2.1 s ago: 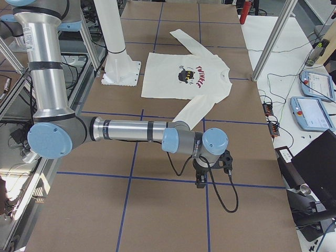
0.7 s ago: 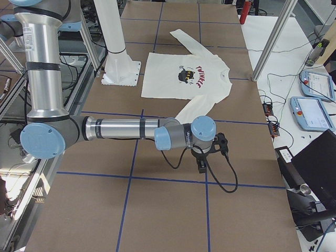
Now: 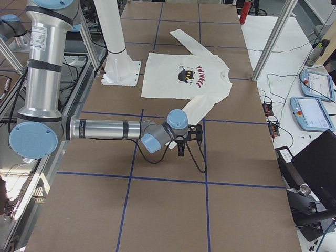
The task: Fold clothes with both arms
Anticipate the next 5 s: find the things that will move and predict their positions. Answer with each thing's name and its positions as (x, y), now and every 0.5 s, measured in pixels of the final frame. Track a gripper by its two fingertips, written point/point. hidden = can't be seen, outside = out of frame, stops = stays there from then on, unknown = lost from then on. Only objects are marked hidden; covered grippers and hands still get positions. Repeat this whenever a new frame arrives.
robot's right gripper: (182, 137)/(182, 153) (171, 133)/(171, 148) (169, 131)/(169, 145) (169, 135)/(168, 148) (167, 136)/(166, 149) (165, 136)/(165, 149) (165, 139)/(165, 148) (165, 138)/(165, 147) (165, 139)/(165, 144) (166, 139)/(166, 139) (174, 126)/(174, 126)

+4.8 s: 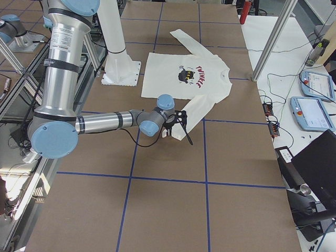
robot's left gripper: outside/(194, 0) outside/(195, 0) outside outside/(196, 1) outside/(196, 1) outside/(196, 1) outside/(196, 1) outside/(196, 2) outside/(198, 2) (197, 6)/(197, 10) (186, 16)/(188, 20)
robot's right gripper: (170, 132)/(170, 132) (187, 110)/(187, 110) (206, 90)/(206, 90) (220, 70)/(220, 70) (219, 56)/(219, 57) (213, 50)/(213, 50) (209, 48)/(209, 48) (205, 41)/(206, 46) (204, 42)/(205, 52) (207, 57)/(207, 66) (205, 80)/(207, 90)

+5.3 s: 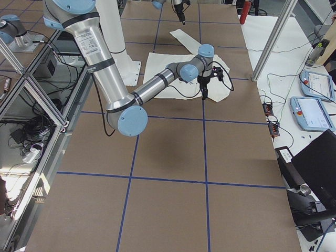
robot's left gripper: (181, 22)/(184, 25) (176, 26)/(179, 30) (174, 28)/(178, 32) (174, 29)/(177, 32) (175, 30)/(177, 33) (175, 31)/(176, 32) (176, 32)/(176, 32) (177, 32)/(177, 32) (185, 34)/(185, 34) (202, 33)/(202, 33) (214, 38)/(214, 38)
robot's right gripper: (201, 88)/(204, 99) (198, 93)/(200, 104) (197, 93)/(200, 104) (197, 93)/(200, 104) (197, 94)/(200, 105) (197, 94)/(200, 105) (197, 94)/(200, 105) (197, 96)/(199, 107) (193, 104)/(194, 116) (187, 112)/(187, 124) (184, 115)/(184, 128)

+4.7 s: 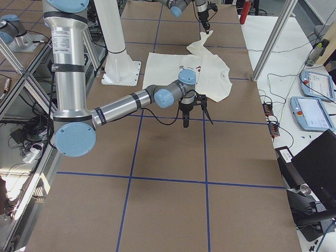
robot's left gripper: (208, 34)/(208, 34) (216, 45)/(216, 45) (213, 59)/(214, 59) (215, 66)/(215, 66) (214, 70)/(214, 70) (212, 76)/(213, 77) (211, 75)/(214, 78) (204, 66)/(206, 71) (193, 48)/(193, 53) (186, 36)/(184, 42) (184, 33)/(182, 38)
robot's right gripper: (185, 114)/(186, 127) (183, 116)/(184, 128) (183, 117)/(184, 130) (183, 118)/(183, 131) (183, 119)/(183, 132) (183, 119)/(184, 132) (184, 118)/(184, 131) (186, 112)/(186, 124) (179, 99)/(178, 111) (167, 88)/(165, 99) (157, 86)/(155, 96)

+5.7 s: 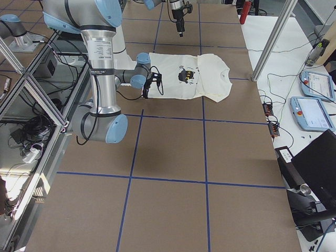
robot's left gripper: (184, 32)/(182, 37) (184, 32)/(182, 37) (184, 32)/(182, 37) (184, 32)/(182, 37) (180, 32)/(180, 37) (167, 37)/(168, 42) (154, 46)/(156, 52) (150, 50)/(152, 56) (151, 51)/(152, 56) stops
robot's right gripper: (149, 88)/(146, 98) (146, 90)/(143, 98) (145, 94)/(144, 97) (145, 96)/(145, 96) (145, 92)/(145, 92) (148, 87)/(148, 87) (149, 84)/(149, 84) stops

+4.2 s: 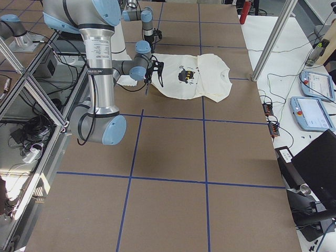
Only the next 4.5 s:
robot's left gripper: (151, 51)/(152, 57) (151, 52)/(152, 57) (151, 53)/(152, 56) (151, 54)/(152, 56) (152, 52)/(152, 55) (151, 52)/(152, 55) (151, 52)/(152, 55) (151, 53)/(151, 54) (151, 52)/(151, 52) (148, 49)/(148, 49)

